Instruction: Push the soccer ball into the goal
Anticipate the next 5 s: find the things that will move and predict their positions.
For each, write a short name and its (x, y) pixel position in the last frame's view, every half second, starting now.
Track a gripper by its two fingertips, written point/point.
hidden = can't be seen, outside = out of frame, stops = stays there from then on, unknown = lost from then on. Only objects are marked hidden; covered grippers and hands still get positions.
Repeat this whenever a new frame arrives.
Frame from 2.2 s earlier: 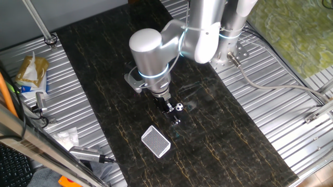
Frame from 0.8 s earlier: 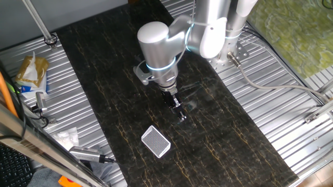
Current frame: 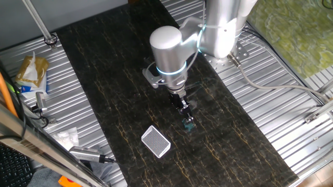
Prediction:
gripper: (188, 121)/(176, 107) (189, 121)/(177, 106) (188, 121)/(177, 106) (190, 121)/(177, 107) (188, 122)/(176, 105) (182, 122)/(175, 106) stops

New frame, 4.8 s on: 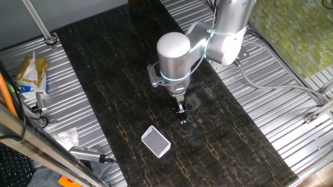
small black and white soccer ball: hidden hidden (181, 106) (181, 106) (181, 106) (185, 106) (187, 103) stops
gripper: (182, 122)/(177, 107) (182, 122)/(176, 107) (179, 124)/(173, 106) (180, 123)/(173, 104) (181, 123)/(175, 105) (184, 123)/(179, 106) (183, 122)/(178, 107) (185, 124)/(178, 105) (187, 124)/(176, 106) (184, 124)/(169, 108) (176, 127)/(159, 113)

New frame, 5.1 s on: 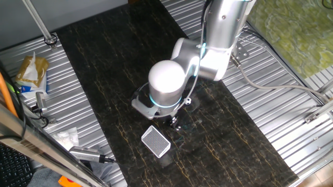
gripper: (174, 128)/(157, 115) (163, 134)/(149, 125) (163, 135)/(148, 126) stops

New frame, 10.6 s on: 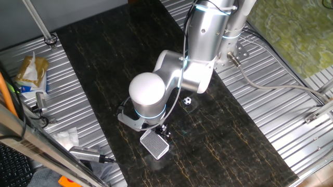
gripper: (163, 135)/(148, 126) (162, 136)/(147, 127) (163, 132)/(148, 124) (166, 123)/(150, 115) (172, 120)/(157, 112) (176, 116)/(161, 108) (181, 111)/(166, 103) (186, 107)/(171, 99) (188, 105)/(173, 97) stops

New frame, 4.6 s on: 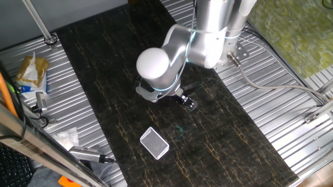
gripper: (188, 105)/(174, 97) (187, 106)/(173, 98) (187, 105)/(173, 98) (187, 106)/(173, 98) (188, 105)/(173, 98) (190, 105)/(171, 97) (195, 107)/(177, 97) (196, 106)/(180, 96) (196, 106)/(183, 97) stops

